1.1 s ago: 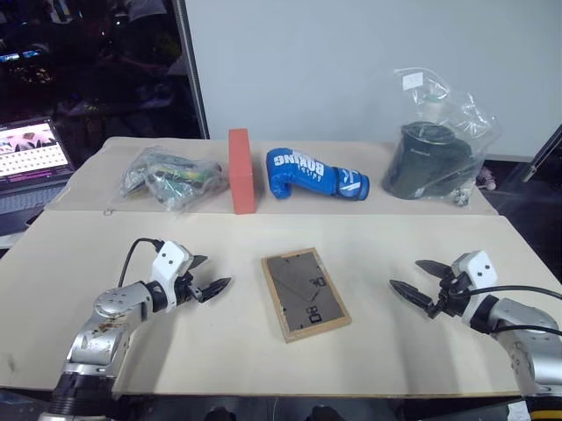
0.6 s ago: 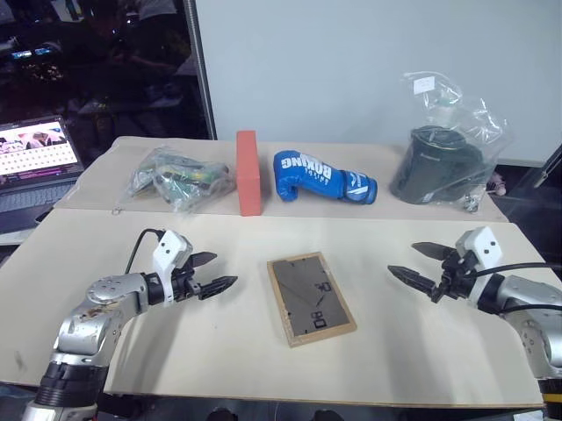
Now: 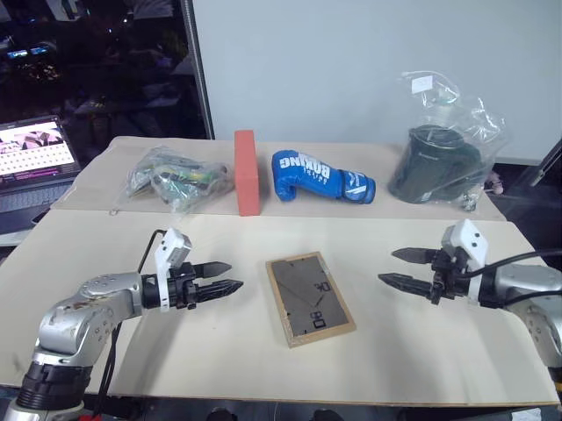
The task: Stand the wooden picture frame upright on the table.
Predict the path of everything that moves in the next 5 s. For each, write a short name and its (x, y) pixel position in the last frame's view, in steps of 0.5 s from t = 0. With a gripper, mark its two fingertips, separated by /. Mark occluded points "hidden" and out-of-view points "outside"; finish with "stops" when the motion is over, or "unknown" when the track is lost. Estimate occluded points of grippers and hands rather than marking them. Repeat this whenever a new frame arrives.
wooden picture frame: (310, 298) (302, 299) (290, 302) (289, 302) (302, 303) (302, 298) (299, 295) (299, 281) (308, 264) (305, 265) (284, 259)
left gripper: (244, 283)/(232, 267) (248, 296)/(245, 291) (248, 294)/(247, 293) (261, 300)/(256, 302) (286, 310)/(279, 312) (294, 301)/(287, 304) (292, 304)/(286, 307) (291, 292)/(286, 296) (300, 275)/(294, 279) (298, 276)/(292, 278) (274, 265)/(268, 268)
right gripper: (378, 275)/(391, 253) (356, 283)/(361, 276) (329, 307)/(330, 306) (354, 305)/(356, 303) (334, 307)/(336, 305) (333, 306)/(335, 303) (330, 307)/(332, 304) (373, 247)/(378, 242) (318, 268)/(332, 247) (318, 291)/(332, 258) (358, 275)/(367, 247)

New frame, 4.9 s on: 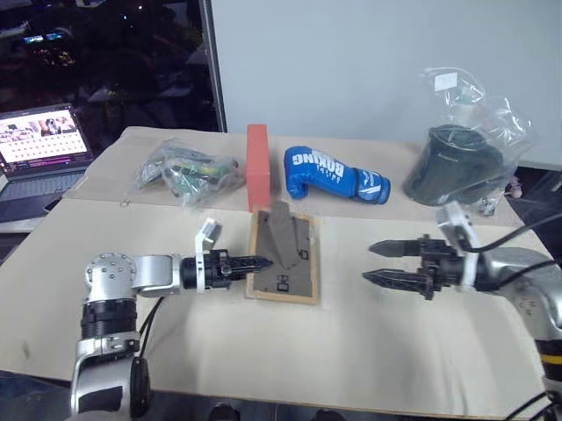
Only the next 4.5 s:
wooden picture frame: (284, 256) (287, 269) (295, 268) (296, 265) (300, 250) (316, 215) (331, 180) (326, 206) (322, 229) (323, 229)
left gripper: (273, 262)/(268, 266) (276, 275)/(270, 277) (284, 272)/(278, 275) (285, 270)/(279, 273) (273, 272)/(265, 271) (254, 274)/(241, 264) (234, 276)/(217, 256) (231, 284)/(213, 256) (229, 268)/(208, 241) (227, 251)/(203, 228)
right gripper: (362, 275)/(368, 248) (344, 278)/(361, 243) (328, 259)/(337, 226) (321, 258)/(323, 234) (322, 248)/(322, 233) (329, 230)/(332, 221) (337, 212)/(341, 208) (335, 232)/(339, 229) (330, 260)/(337, 256) (336, 267)/(347, 257)

